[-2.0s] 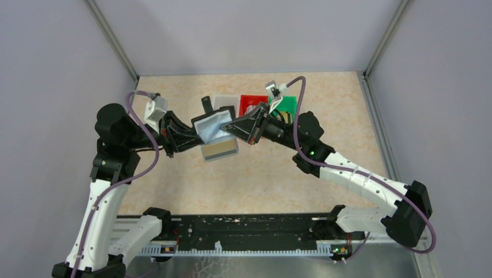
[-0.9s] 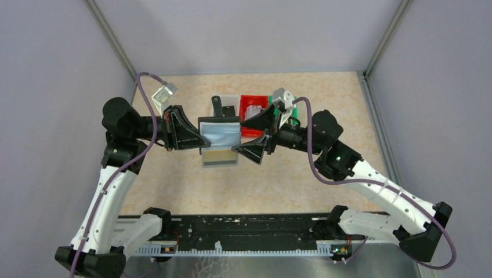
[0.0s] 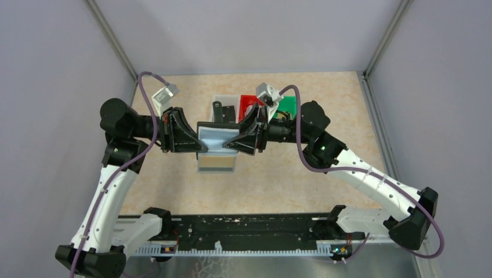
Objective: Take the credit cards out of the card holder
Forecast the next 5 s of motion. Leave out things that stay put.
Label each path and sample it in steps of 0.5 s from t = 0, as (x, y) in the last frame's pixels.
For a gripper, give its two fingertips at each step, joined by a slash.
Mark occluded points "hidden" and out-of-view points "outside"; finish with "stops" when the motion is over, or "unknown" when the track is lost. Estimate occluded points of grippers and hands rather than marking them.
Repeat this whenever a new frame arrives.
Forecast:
black card holder with clear sleeves: (218, 145) (215, 145) (213, 145) (212, 142) (212, 139) (213, 135) (214, 131) (213, 129) (213, 130) (210, 136) (208, 132)
gold credit card: (216, 163) (215, 160) (213, 160) (212, 158) (213, 155) (214, 151) (216, 145) (216, 143) stops
robot's left gripper: (208, 147)/(208, 147) (212, 140)/(210, 147) (211, 145)/(211, 145) (210, 141)/(210, 141) (210, 137)/(210, 137) (211, 132)/(211, 132) (212, 125)/(212, 125) (212, 125)/(212, 125) (212, 126)/(211, 130) (212, 136)/(210, 145) (211, 141)/(211, 145)
robot's right gripper: (222, 143)/(223, 135) (217, 143)/(217, 142) (216, 143)/(216, 142) (231, 147)/(231, 126) (230, 159)/(230, 142) (225, 164)/(224, 152) (224, 160)/(224, 151) (225, 151)/(226, 145) (224, 146)/(226, 142) stops

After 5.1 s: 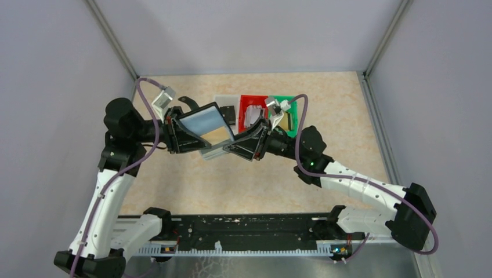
black card holder with clear sleeves: (208, 131) (210, 130) (210, 130) (209, 129) (207, 127) (207, 126) (206, 127) (210, 127) (211, 128) (211, 134) (214, 140)
robot's left gripper: (212, 140)/(211, 144) (213, 139)/(211, 141) (212, 139)/(210, 142) (212, 139)/(210, 141) (211, 137)/(210, 140) (211, 135)/(209, 138) (211, 137)/(210, 141) (212, 133)/(209, 147) (203, 124)/(211, 147) (198, 125)/(211, 146) (201, 133)/(212, 155)
robot's right gripper: (223, 146)/(223, 142) (231, 149)/(229, 142) (232, 150)/(230, 142) (232, 148)/(230, 141) (230, 143)/(229, 138) (231, 139)/(231, 136) (228, 136)/(228, 133) (225, 134)/(225, 132) (228, 126)/(232, 125) (231, 142)/(236, 138) (228, 149)/(232, 145)

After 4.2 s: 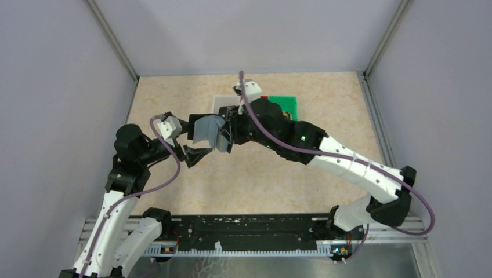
black card holder with clear sleeves: (210, 131) (213, 136) (215, 142) (217, 144) (218, 141) (218, 142) (216, 137) (215, 134) (215, 134) (215, 134) (218, 138)
gold credit card: hidden hidden hidden (205, 141) (205, 139) (205, 140) (205, 133) (205, 129) (205, 129) (206, 130) (210, 136)
robot's left gripper: (200, 126)/(212, 147) (200, 128)/(212, 150) (202, 135)/(212, 155) (204, 136)/(213, 150) (203, 136)/(207, 145) (200, 132)/(202, 136) (198, 130)/(202, 136) (201, 134)/(202, 138) (203, 131)/(204, 134) (205, 130)/(205, 131) (210, 137)/(210, 138)
robot's right gripper: (221, 130)/(226, 128) (229, 144)/(234, 140) (231, 147)/(236, 143) (231, 143)/(235, 140) (233, 139)/(236, 136) (231, 139)/(234, 137) (231, 137)/(233, 135) (236, 132)/(238, 130) (234, 134)/(235, 131) (233, 135)/(234, 133) (243, 129)/(247, 119)

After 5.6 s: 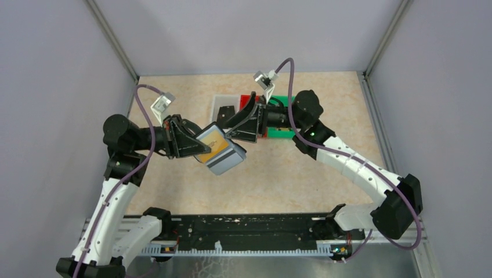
black card holder with clear sleeves: (220, 148) (218, 146) (216, 145) (216, 144) (216, 142) (209, 136) (204, 131) stops
gold credit card: (213, 145) (212, 143) (211, 141) (211, 141) (211, 139) (206, 134) (202, 130) (201, 130) (202, 131) stops
robot's left gripper: (211, 147)/(211, 147) (212, 147)/(212, 147) (213, 142)/(211, 148) (212, 141)/(211, 142) (211, 136)/(211, 136) (205, 127)/(205, 127) stops
robot's right gripper: (224, 135)/(224, 125) (217, 139)/(216, 134) (215, 135)/(215, 134) (215, 136)/(215, 136) (228, 119)/(228, 116) (226, 130)/(227, 128) (210, 137)/(211, 137) (205, 135)/(205, 136) (204, 136)/(204, 136) (206, 138)/(206, 138) (208, 140)/(208, 140)

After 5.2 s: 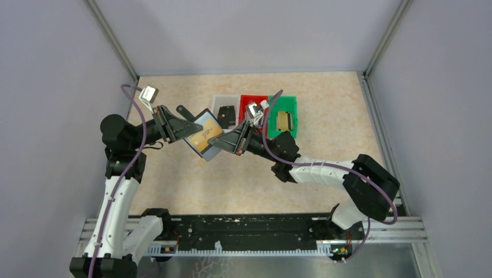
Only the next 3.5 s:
black card holder with clear sleeves: (205, 134) (204, 132) (203, 131) (203, 130) (204, 129) (203, 127) (198, 119) (199, 125)
gold credit card: (204, 134) (204, 133) (204, 132) (206, 133) (209, 135) (213, 136) (230, 130) (268, 103)
robot's left gripper: (201, 125)/(201, 125) (201, 125)/(201, 125) (200, 123)/(200, 123) (199, 122)/(199, 122) (199, 121)/(199, 121) (196, 115)/(196, 115) (191, 108)/(191, 108) (193, 113)/(193, 113)
robot's right gripper: (208, 140)/(208, 140) (209, 141)/(209, 141) (207, 140)/(206, 140) (206, 135)/(205, 136) (209, 138)/(209, 138) (216, 142)/(216, 142) (230, 134)/(230, 134) (264, 109)/(264, 109)

